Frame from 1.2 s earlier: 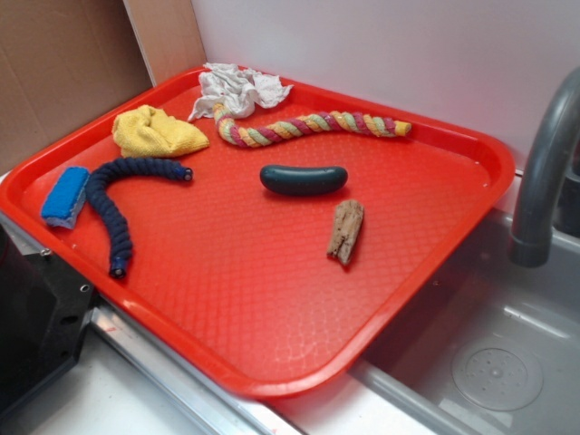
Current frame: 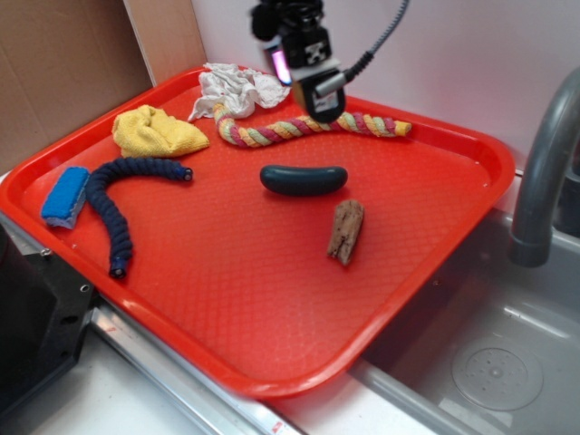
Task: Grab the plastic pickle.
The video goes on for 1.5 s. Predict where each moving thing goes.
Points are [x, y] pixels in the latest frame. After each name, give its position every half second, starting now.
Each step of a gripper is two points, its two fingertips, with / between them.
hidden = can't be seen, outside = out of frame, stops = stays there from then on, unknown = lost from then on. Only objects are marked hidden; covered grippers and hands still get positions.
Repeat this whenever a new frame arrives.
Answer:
dark green plastic pickle: [304, 180] [304, 180] [304, 180] [278, 191]
robot's right gripper: [304, 83]/[333, 108] [302, 127]/[290, 165] [316, 168]/[300, 211] [284, 206]/[279, 237]

